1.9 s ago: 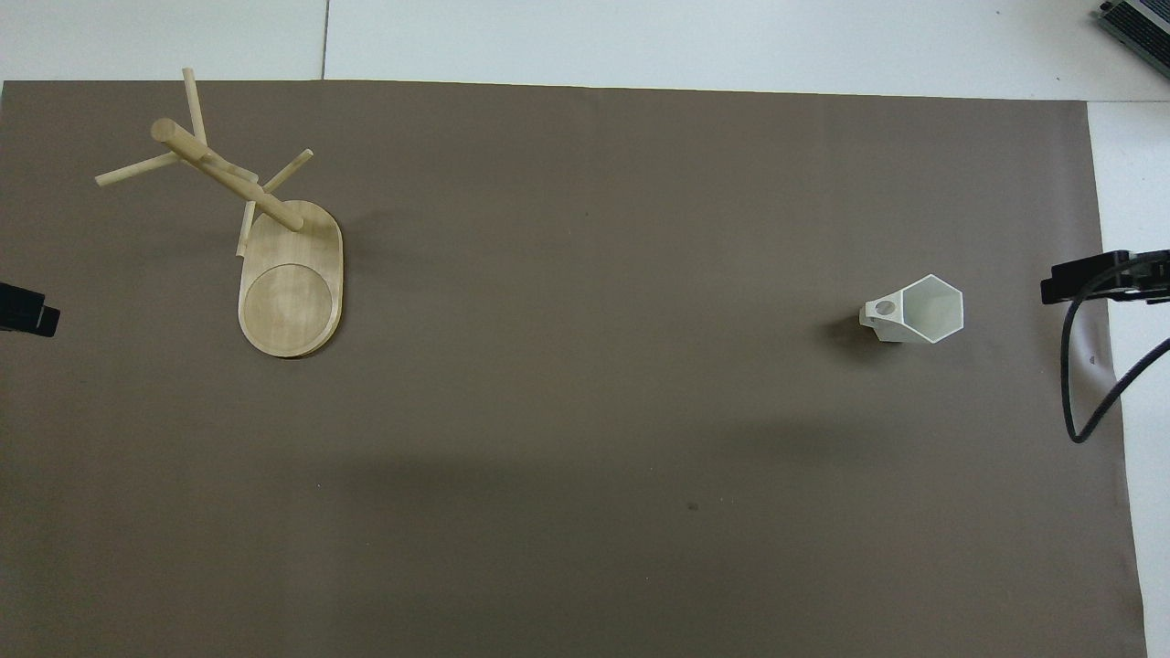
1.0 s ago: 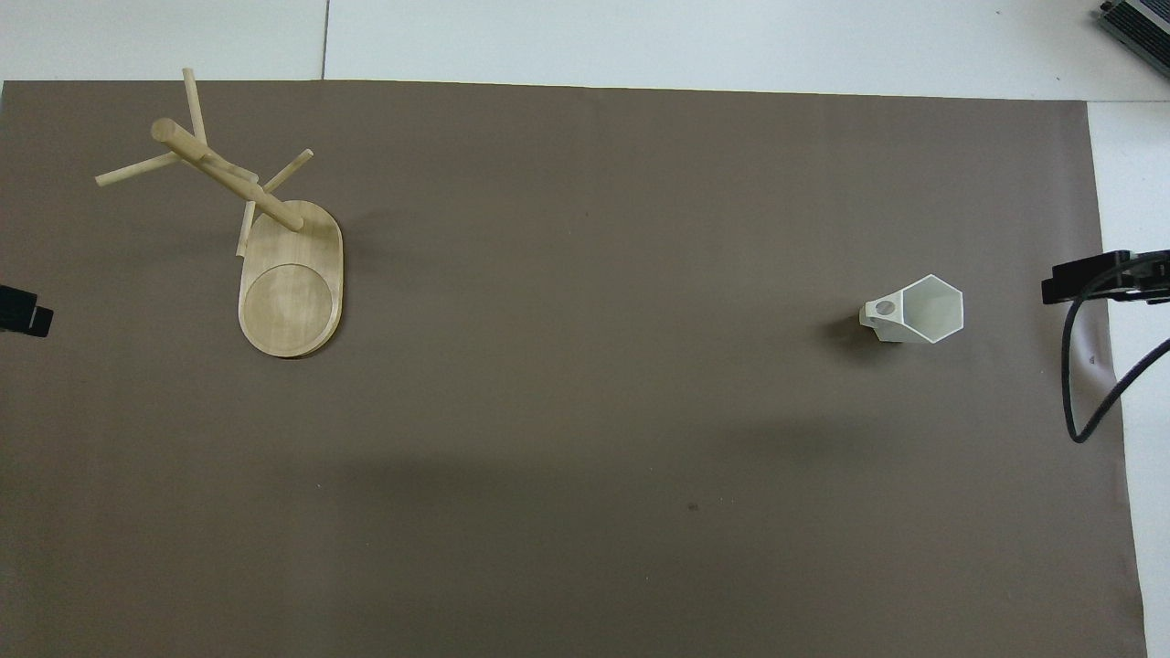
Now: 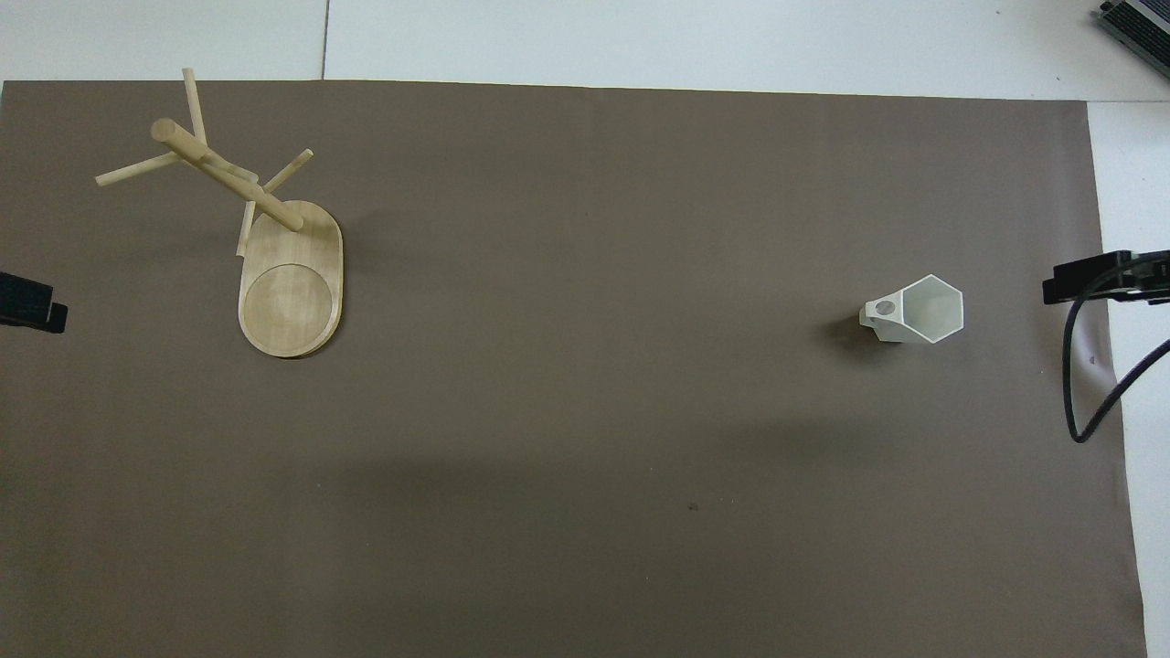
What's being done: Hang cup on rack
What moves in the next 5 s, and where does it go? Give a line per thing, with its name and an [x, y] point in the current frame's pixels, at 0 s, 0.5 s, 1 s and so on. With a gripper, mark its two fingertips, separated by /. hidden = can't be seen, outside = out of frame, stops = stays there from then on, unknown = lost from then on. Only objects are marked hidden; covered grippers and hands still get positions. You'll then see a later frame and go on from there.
robot's right gripper: [1149, 293]/[1051, 292] [1153, 294]/[1055, 293] [1136, 284]/[1041, 283] [1094, 299]/[1007, 296] [1064, 303]/[987, 297] [1030, 305]/[958, 300] [1004, 323]/[935, 318] [989, 325]/[926, 321] [971, 325]/[936, 323] [955, 322]/[950, 321] [956, 320]/[952, 320]

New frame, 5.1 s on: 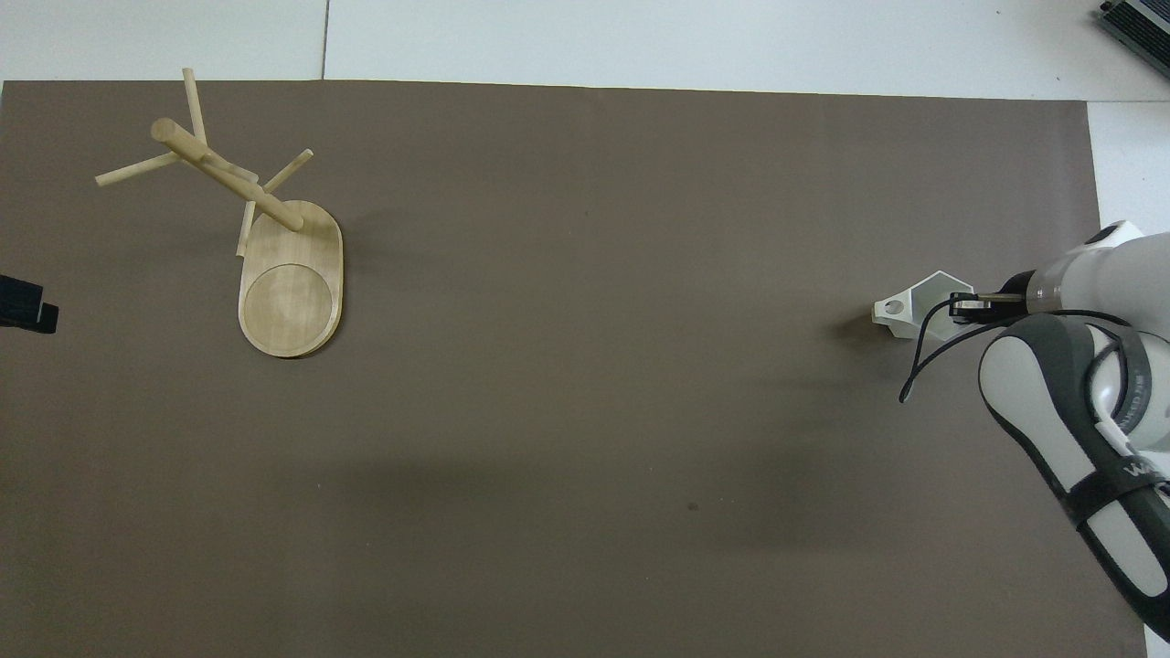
white faceted cup: [927, 307] [952, 284] [981, 276] [1003, 289] [1003, 302] [968, 304] [893, 301] [795, 300] [693, 290] [599, 254] [530, 223]
robot's left gripper: [40, 319]/outside [40, 319]/outside [40, 319]/outside [40, 319]/outside [40, 319]/outside [40, 320]/outside [39, 320]/outside [72, 305]/outside [179, 267]/[87, 329] [292, 237]/[241, 335] [337, 226]/[326, 336]
robot's right gripper: [960, 316]/[956, 316] [989, 294]/[985, 293] [1028, 287]/[1023, 286] [1057, 299]/[1052, 298] [1070, 310]/[1065, 310] [1018, 315]/[1013, 314] [945, 318]/[941, 317] [842, 326]/[838, 323] [747, 319]/[743, 316] [640, 303]/[637, 298] [568, 268]/[565, 263]

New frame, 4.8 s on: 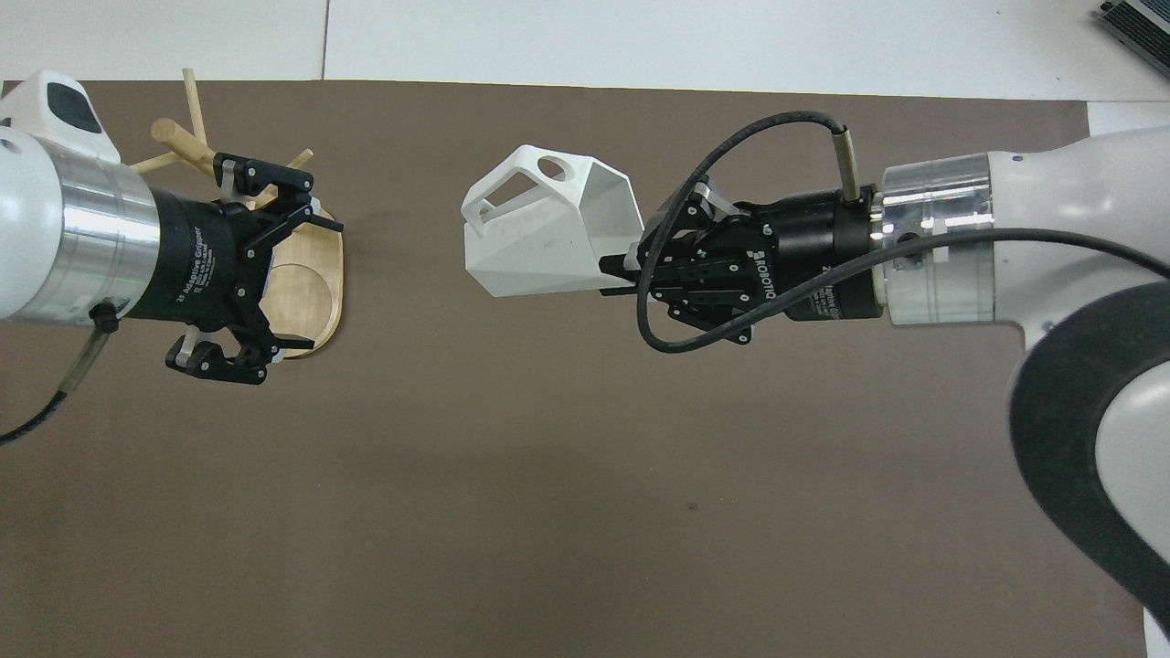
white faceted cup: [552, 225] [502, 221] [464, 230] [452, 250] [452, 252] [452, 252] [452, 252] [455, 251] [456, 249] [447, 233] [431, 211]
robot's left gripper: [327, 230]/[299, 336] [353, 218]/[354, 330] [356, 213]/[361, 327] [388, 239]/[382, 344] [385, 229]/[379, 334] [405, 236]/[400, 342] [416, 230]/[416, 337] [427, 232]/[431, 320] [427, 232]/[432, 319] [421, 222]/[431, 307] [392, 202]/[416, 279]
robot's right gripper: [601, 280]/[599, 274] [527, 271]/[524, 265] [502, 298]/[499, 293] [500, 309]/[497, 303] [500, 309]/[497, 304] [500, 309]/[497, 304] [500, 310]/[497, 304] [503, 309]/[500, 303] [504, 308]/[501, 303] [521, 331]/[490, 279] [541, 343]/[491, 256]

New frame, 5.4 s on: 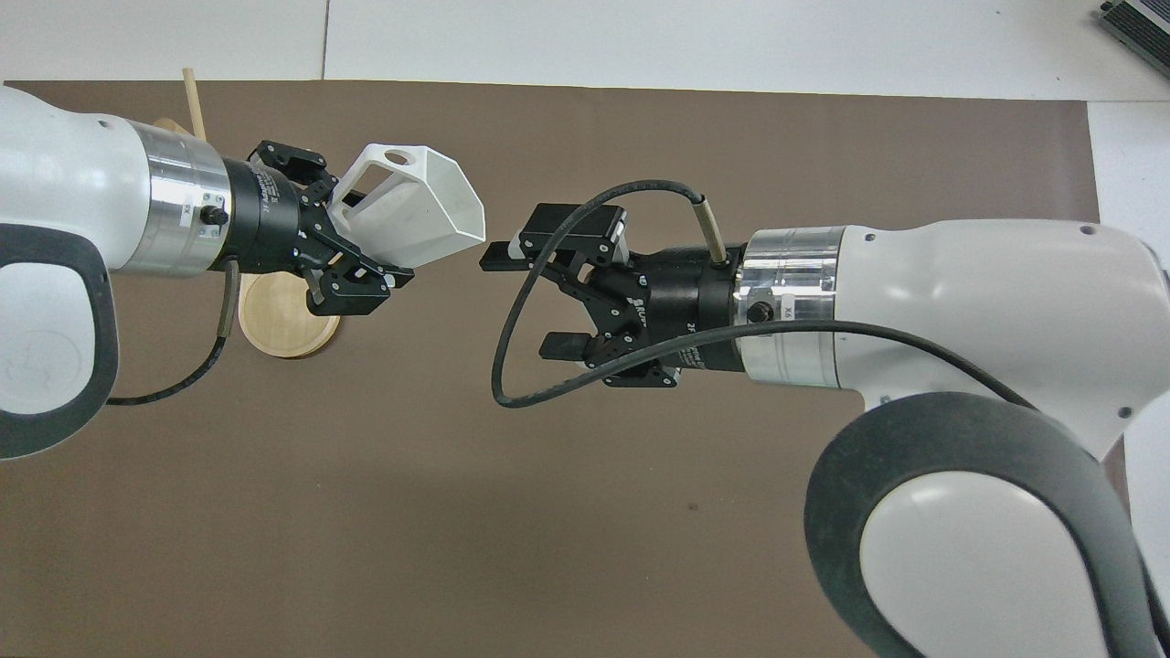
white faceted cup: [408, 208] [365, 214] [342, 221] [324, 225] [307, 218] [294, 207] [283, 198] [277, 195] [262, 190] [255, 190] [250, 190]
robot's left gripper: [365, 209]/[398, 274] [311, 217]/[353, 270] [306, 237]/[352, 282] [269, 238]/[318, 278] [269, 237]/[319, 270] [250, 228]/[304, 257] [244, 223]/[301, 250] [237, 219]/[295, 245] [221, 216]/[279, 239] [211, 218]/[269, 239] [212, 219]/[270, 239]
robot's right gripper: [542, 341]/[488, 261] [586, 334]/[512, 292] [659, 322]/[577, 324] [774, 306]/[697, 331] [865, 296]/[784, 330] [1015, 267]/[926, 303] [1081, 276]/[988, 303] [1108, 281]/[1016, 301] [1117, 294]/[1028, 306] [1121, 309]/[1030, 310] [1141, 306]/[1047, 305]

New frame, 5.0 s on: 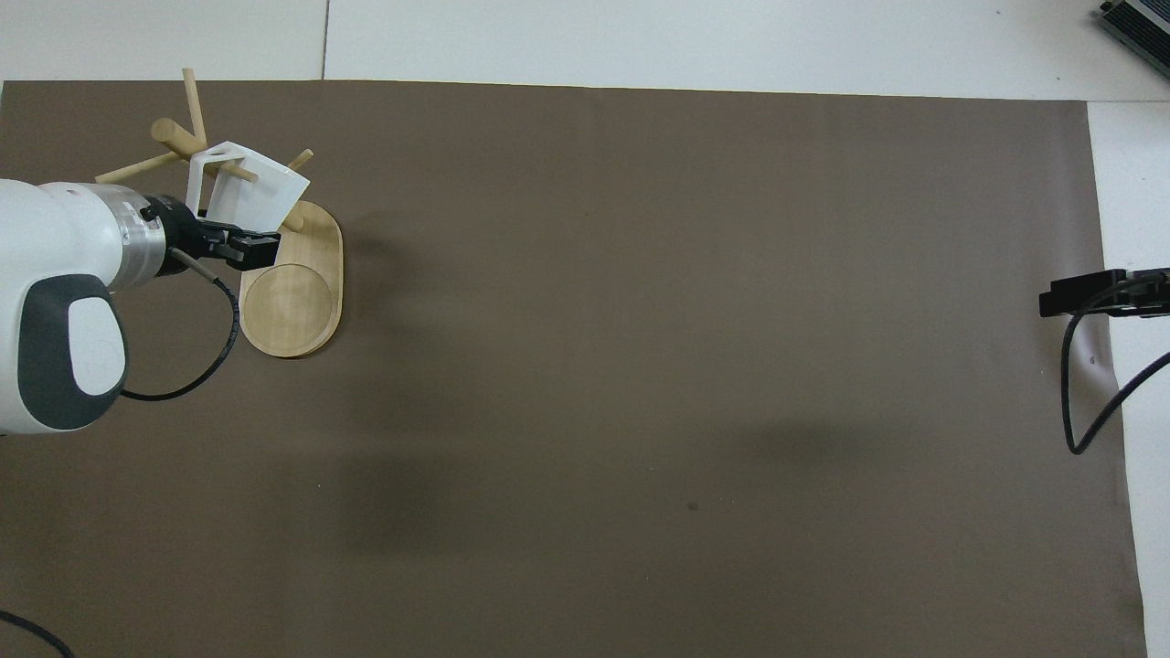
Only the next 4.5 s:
robot's left gripper: [212, 219]/[270, 239] [204, 217]/[262, 238] [188, 214]/[261, 241] [167, 220]/[238, 263] [164, 232]/[201, 311] [190, 245]/[170, 332] [192, 272]/[120, 334] [144, 287]/[47, 312] [104, 292]/outside [75, 325]/outside

